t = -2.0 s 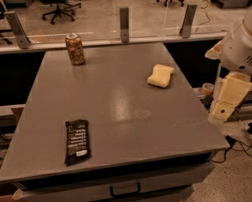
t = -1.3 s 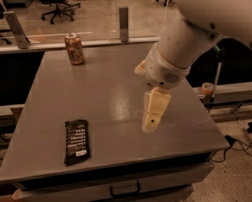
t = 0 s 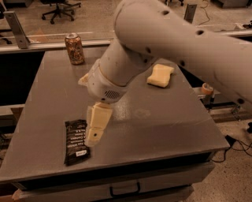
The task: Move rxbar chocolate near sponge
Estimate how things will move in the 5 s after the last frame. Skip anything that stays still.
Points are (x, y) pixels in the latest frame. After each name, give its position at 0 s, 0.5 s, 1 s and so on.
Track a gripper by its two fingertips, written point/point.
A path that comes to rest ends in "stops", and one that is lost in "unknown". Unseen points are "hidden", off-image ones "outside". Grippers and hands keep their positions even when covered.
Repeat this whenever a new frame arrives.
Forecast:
black rxbar chocolate bar: (77, 142) (77, 142) (77, 142) (78, 143) (80, 134) (82, 111) (81, 99) (95, 83) (110, 66) (127, 49) (135, 42)
robot gripper with yellow fingers: (90, 144)/(79, 82) (81, 153)/(74, 96) (72, 162)/(69, 109) (66, 168)/(65, 121) (68, 153)/(67, 117) (69, 125)/(68, 97) (68, 113)/(66, 84) (83, 96)/(81, 69) (100, 78)/(98, 52) (117, 59)/(117, 34) (125, 51)/(127, 27)

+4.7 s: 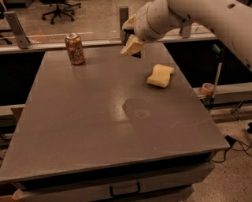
black rxbar chocolate bar: (133, 43) (137, 42) (144, 37) (150, 38) (153, 43) (153, 48) (153, 51) (153, 52) (154, 58) stops
robot gripper with yellow fingers: (122, 53)/(123, 28) (127, 51)/(130, 27) (134, 43)/(139, 22) (139, 43)/(149, 24) (142, 46)/(152, 31) (142, 50)/(152, 39) (142, 52)/(153, 41) (143, 53)/(153, 42) (140, 58)/(156, 37) (140, 58)/(158, 35) (154, 41)/(172, 21)

